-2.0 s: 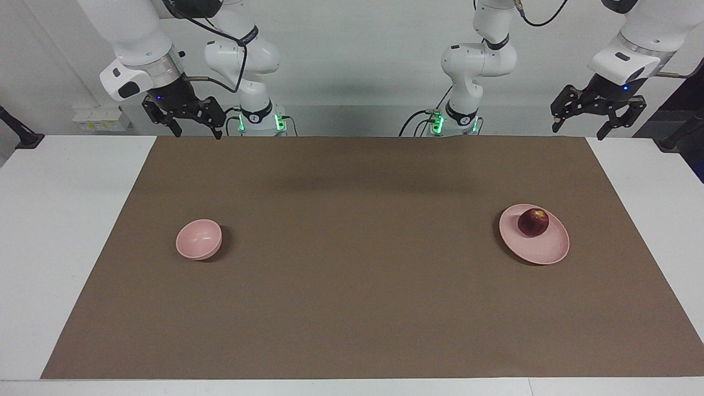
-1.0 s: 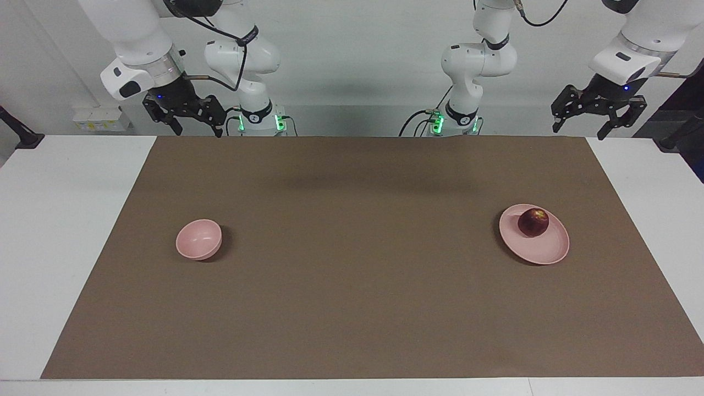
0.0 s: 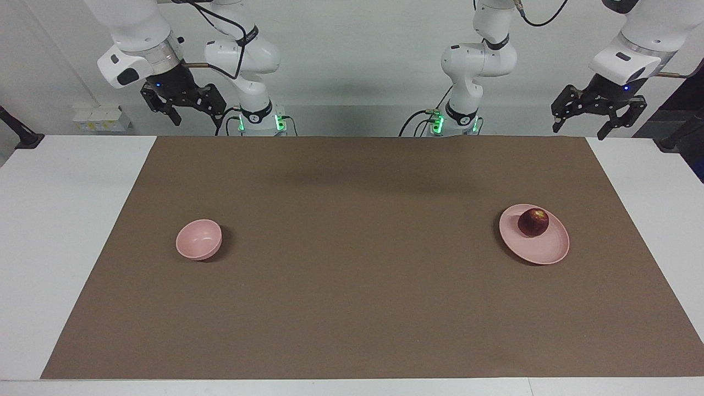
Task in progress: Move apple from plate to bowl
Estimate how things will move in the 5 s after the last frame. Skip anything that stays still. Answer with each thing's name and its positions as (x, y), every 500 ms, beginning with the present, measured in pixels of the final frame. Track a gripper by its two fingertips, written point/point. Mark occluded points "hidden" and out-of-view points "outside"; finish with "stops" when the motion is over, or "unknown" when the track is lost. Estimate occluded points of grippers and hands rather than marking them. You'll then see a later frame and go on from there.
robot's left gripper: (558, 130)/(599, 136) (557, 130)/(599, 136) (557, 130)/(599, 136) (557, 130)/(599, 136) (553, 139)/(593, 145) (535, 174)/(572, 181) (532, 193)/(566, 200) (521, 208)/(553, 215) (518, 216)/(549, 222) (524, 222)/(549, 226) (525, 225)/(550, 229)
robot's right gripper: (180, 122)/(218, 124) (180, 122)/(218, 124) (180, 122)/(218, 124) (179, 122)/(217, 124) (176, 122)/(214, 124) (177, 122)/(215, 125) (182, 123)/(219, 125) (199, 130)/(233, 133) (226, 136)/(256, 142) (266, 144)/(290, 156) (310, 157)/(327, 175)

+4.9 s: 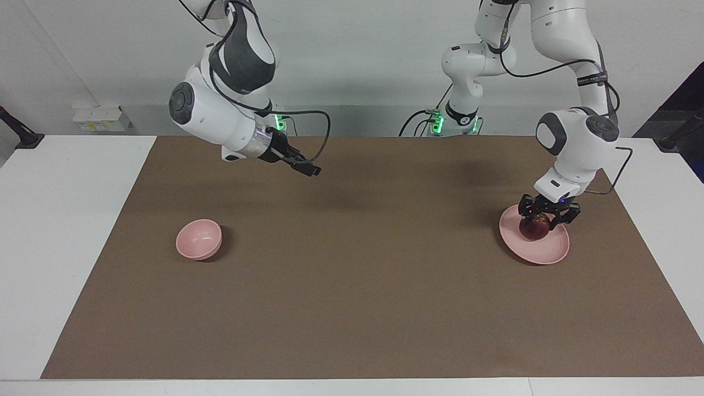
red apple: (535, 225) (529, 225) (495, 212) (460, 206) (435, 199) (425, 197) (417, 195) (418, 195) (416, 196) (408, 200) (382, 201)
robot's left gripper: (525, 224)/(550, 229) (518, 223)/(544, 228) (487, 208)/(509, 216) (454, 201)/(473, 211) (428, 193)/(445, 203) (418, 191)/(436, 201) (412, 189)/(429, 198) (412, 189)/(430, 198) (412, 188)/(431, 198) (415, 186)/(438, 198) (453, 182)/(483, 193)
robot's right gripper: (299, 155)/(319, 171) (333, 163)/(346, 184) (361, 172)/(368, 195) (379, 177)/(384, 202) (391, 191)/(394, 215) (406, 185)/(411, 208) (415, 184)/(418, 207) (420, 186)/(422, 205) (419, 188)/(420, 207) (411, 195)/(411, 214) (380, 197)/(386, 214)

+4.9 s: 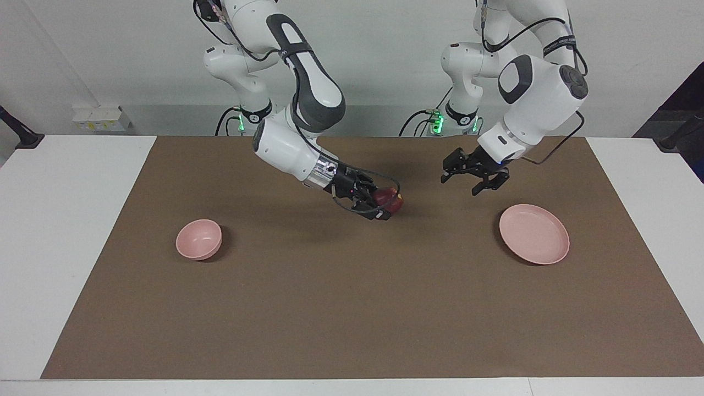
red apple: (387, 201) (349, 199) (294, 211) (238, 222) (186, 228) (193, 236) stops
robot's left gripper: (444, 182)/(473, 193) (494, 181)/(530, 189) (527, 157)/(568, 163) (543, 147)/(584, 153) (549, 147)/(590, 152) (550, 147)/(591, 152) (550, 147)/(590, 152) (544, 143)/(584, 150) (549, 139)/(589, 145) stops
robot's right gripper: (385, 198)/(389, 216) (342, 197)/(355, 210) (291, 208)/(309, 218) (228, 220)/(251, 227) (174, 229)/(200, 232) (184, 237)/(209, 239) (179, 233)/(210, 236) (161, 200)/(196, 203) (178, 158)/(216, 161) (161, 138)/(199, 141) (163, 136)/(201, 138)

